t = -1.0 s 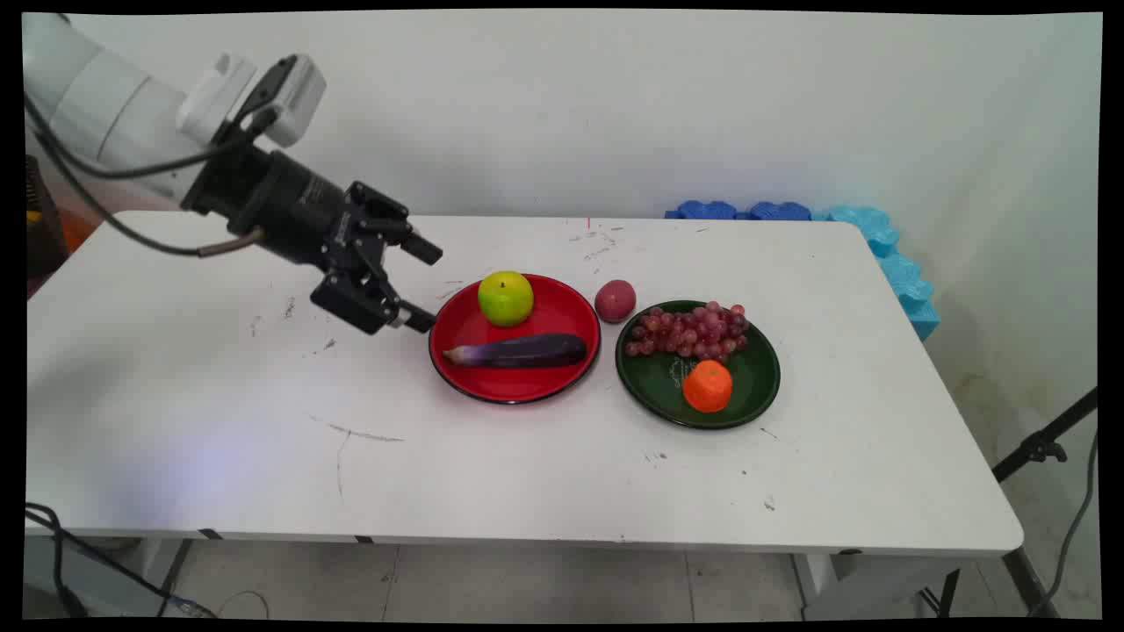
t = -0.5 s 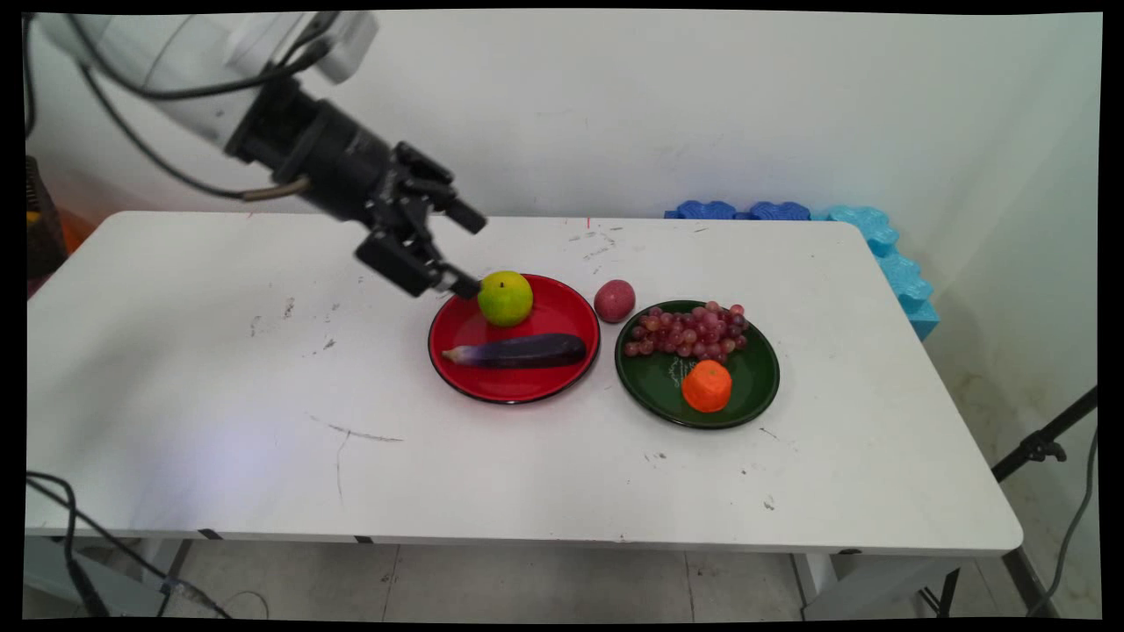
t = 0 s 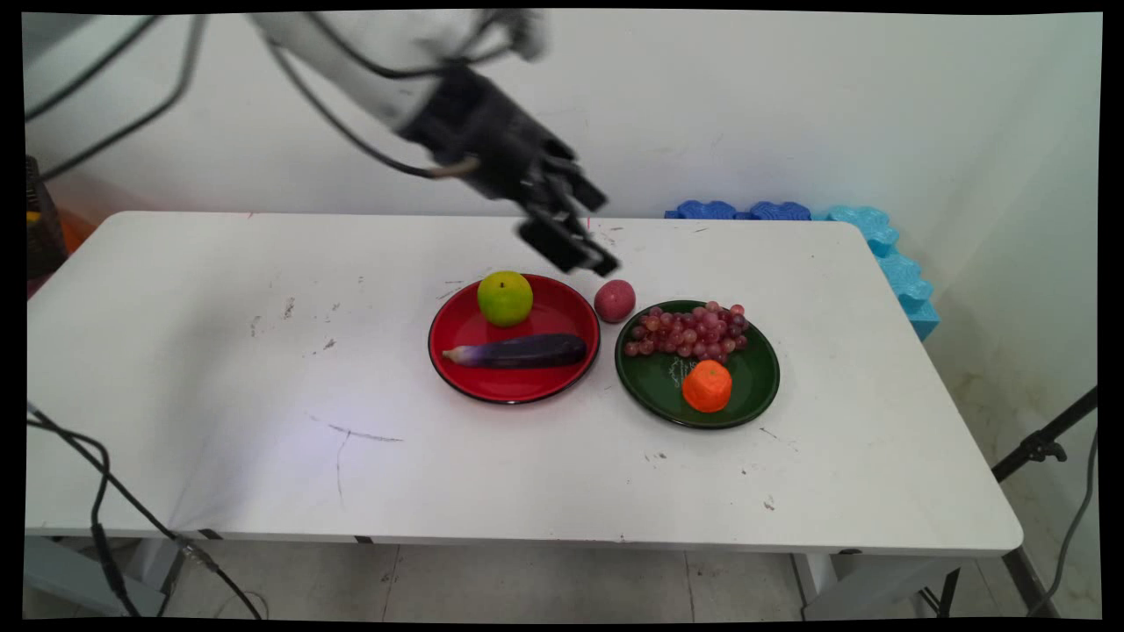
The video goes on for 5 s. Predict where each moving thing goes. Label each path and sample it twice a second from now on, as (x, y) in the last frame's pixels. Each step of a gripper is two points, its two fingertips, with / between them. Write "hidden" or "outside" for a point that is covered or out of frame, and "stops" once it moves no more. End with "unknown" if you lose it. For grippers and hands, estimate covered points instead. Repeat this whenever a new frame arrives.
orange tangerine: (708, 386) (708, 386) (709, 387) (710, 388) (712, 389) (703, 389) (681, 386) (659, 384) (639, 391) (620, 404) (601, 416)
black robot gripper: (602, 204)/(613, 269) (661, 260)/(671, 316) (698, 304)/(709, 353) (705, 330)/(715, 374) (711, 356)/(722, 396) (705, 369)/(715, 408) (685, 367)/(694, 408) (665, 364)/(673, 409) (646, 372)/(653, 417) (626, 384)/(634, 428) (607, 397)/(615, 439)

